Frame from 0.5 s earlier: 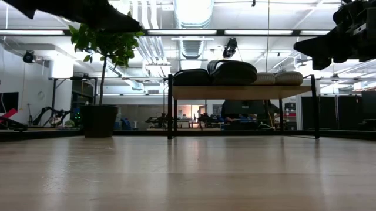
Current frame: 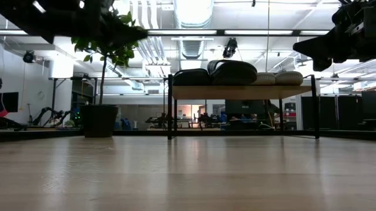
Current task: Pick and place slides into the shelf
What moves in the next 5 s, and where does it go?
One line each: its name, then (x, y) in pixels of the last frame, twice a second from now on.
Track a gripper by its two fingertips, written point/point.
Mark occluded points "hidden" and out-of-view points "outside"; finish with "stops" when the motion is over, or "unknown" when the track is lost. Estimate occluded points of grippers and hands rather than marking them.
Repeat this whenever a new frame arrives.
robot's left gripper: (148, 31)/(148, 31) (121, 33)/(121, 33) (103, 46)/(103, 46) (98, 50)/(98, 50) (88, 44)/(88, 44) (84, 40)/(84, 40) (81, 38)/(81, 38) stops
robot's right gripper: (293, 47)/(293, 47) (293, 47)/(293, 47) (293, 49)/(293, 49) (292, 53)/(292, 53) (301, 43)/(301, 43) (299, 49)/(299, 49) (299, 50)/(299, 50) stops

